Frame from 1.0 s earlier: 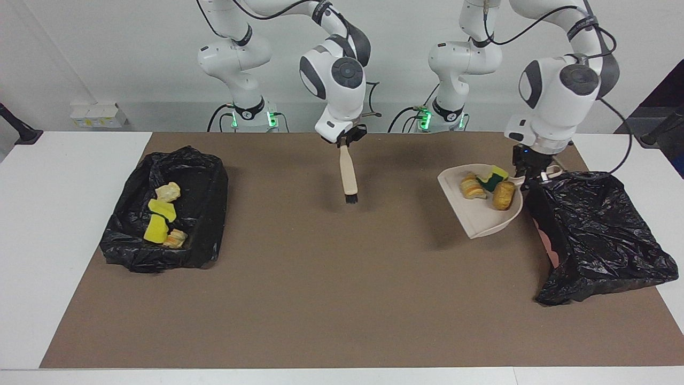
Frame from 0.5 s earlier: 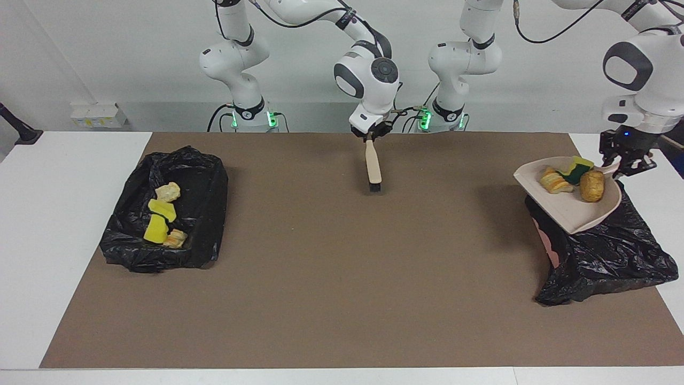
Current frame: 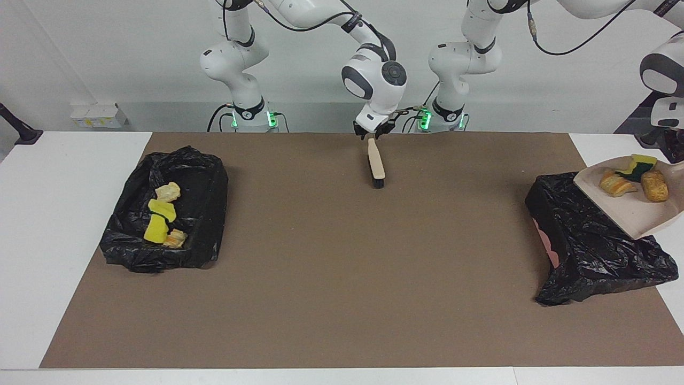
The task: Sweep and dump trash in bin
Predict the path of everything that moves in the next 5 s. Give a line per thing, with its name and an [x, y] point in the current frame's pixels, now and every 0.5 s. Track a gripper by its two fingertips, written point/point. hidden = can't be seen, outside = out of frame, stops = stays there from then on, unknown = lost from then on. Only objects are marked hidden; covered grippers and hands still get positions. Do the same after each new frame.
beige dustpan: [633, 195] [644, 194] [650, 186] [643, 178] [593, 189] [512, 212] [438, 245] [409, 255] [398, 263] [392, 264] [392, 264]
yellow-green sponge: [638, 167] [626, 178] [605, 190] [601, 194] hidden [601, 194] stops
pale pastry piece: [617, 184] [602, 187] [577, 192] [572, 194] stops
brown bread roll: [654, 185] [627, 201] [602, 214] [608, 217] stops
robot's left gripper: [679, 164]/outside outside outside outside [636, 155]/[646, 163] [528, 176]/[539, 181] [439, 210]/[450, 213] [399, 220]/[409, 221] [382, 231]/[391, 231] [379, 230]/[402, 229] [440, 205]/[474, 208]
robot's right gripper: [363, 139]/[376, 138] [356, 137]/[382, 136] [315, 136]/[345, 132] [250, 147]/[287, 144] [197, 147]/[236, 150] [175, 147]/[212, 153] [154, 145]/[191, 151] [156, 139]/[192, 145] [154, 140]/[190, 145] [158, 151]/[194, 156] [158, 147]/[194, 152]

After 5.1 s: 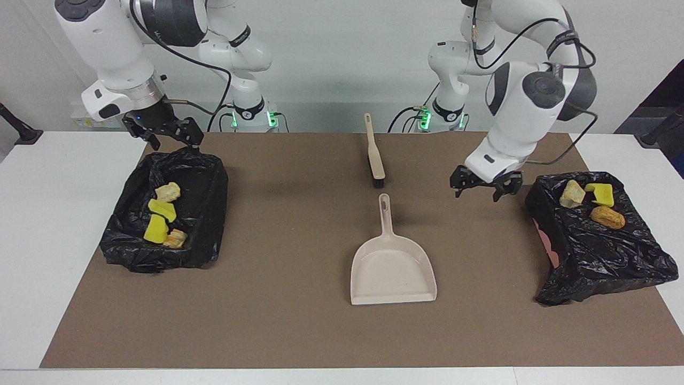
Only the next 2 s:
robot's left gripper: [461, 194]/[496, 198] [524, 158]/[562, 162] [544, 132]/[583, 136] stops

